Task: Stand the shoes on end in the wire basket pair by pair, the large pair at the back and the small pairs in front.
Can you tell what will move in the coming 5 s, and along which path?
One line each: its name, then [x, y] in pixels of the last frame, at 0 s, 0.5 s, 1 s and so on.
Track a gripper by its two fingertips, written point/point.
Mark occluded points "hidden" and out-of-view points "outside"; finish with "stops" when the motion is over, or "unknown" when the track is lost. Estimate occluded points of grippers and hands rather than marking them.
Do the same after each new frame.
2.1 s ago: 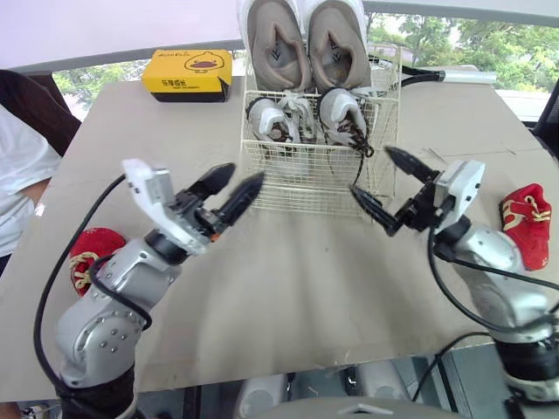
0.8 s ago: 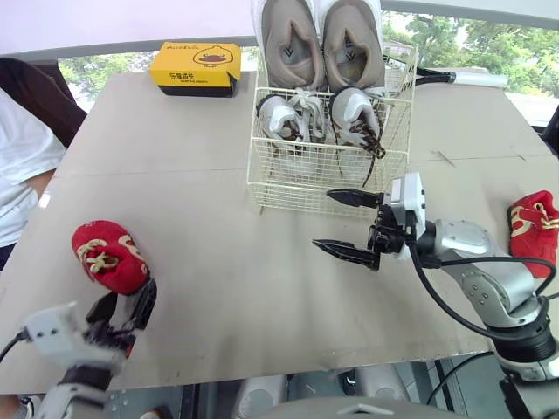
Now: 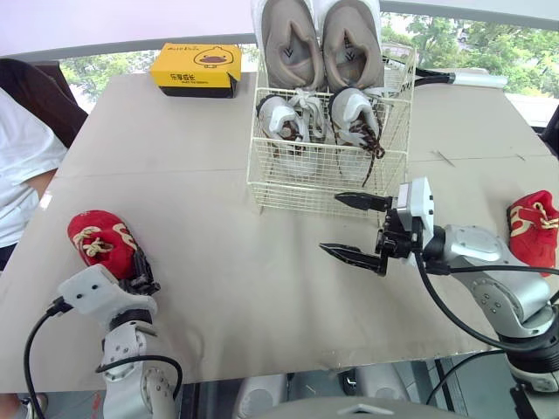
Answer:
small red shoe: [105, 247] [111, 39] [304, 115] [328, 159] [322, 156] [302, 101] [312, 59] [322, 36] [302, 64] [282, 91] [262, 119]
left gripper: [98, 255]/[138, 248] [98, 74]/[152, 61] [260, 128]/[293, 168] [287, 146]/[298, 191] [263, 123]/[279, 169] [227, 152]/[250, 176] [215, 166]/[242, 184] [211, 169]/[238, 187] [212, 157]/[237, 173] [212, 146]/[235, 160] [212, 134]/[233, 146]
right gripper: [334, 196]/[319, 244] [334, 159]/[316, 213] [370, 37]/[351, 117] [348, 120]/[351, 164] [338, 127]/[341, 159] [324, 86]/[319, 115] [338, 57]/[324, 76] [350, 41]/[329, 54] [330, 61]/[308, 81] [310, 82]/[287, 109] [290, 103]/[266, 137]

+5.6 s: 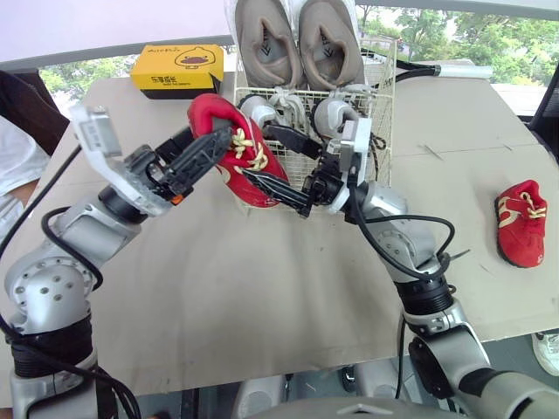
small red shoe: [238, 152] [238, 164] [247, 140] [252, 119] [243, 110] [267, 116] [284, 120] [270, 147] [284, 160] [282, 161] [288, 161]
left gripper: [212, 120]/[231, 130] [223, 144]/[240, 150] [232, 120]/[248, 128] [237, 97]/[252, 107] [224, 76]/[242, 86] [258, 83]/[279, 101] [282, 87]/[305, 112] [264, 120]/[280, 145] [249, 118]/[265, 139] [331, 196]/[332, 247] [328, 213]/[328, 269]
right gripper: [266, 127]/[241, 170] [288, 132]/[259, 171] [340, 160]/[314, 204] [387, 181]/[363, 228] [419, 174]/[389, 215] [460, 163]/[422, 197] [473, 164]/[432, 196] [472, 170]/[431, 202] [482, 180]/[441, 208] [557, 188]/[525, 210] [550, 196]/[529, 225]

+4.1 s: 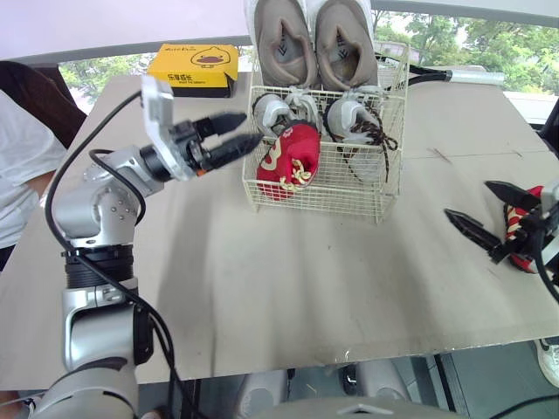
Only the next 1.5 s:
small red shoe: [529, 230] [529, 229] [510, 200] [439, 94]
left gripper: [246, 115]/[263, 135] [330, 199]/[331, 251] [322, 217]/[323, 271] [299, 235]/[307, 282]
right gripper: [485, 182]/[444, 209] [557, 189]/[526, 213] [531, 175]/[511, 201] [456, 94]/[436, 105]

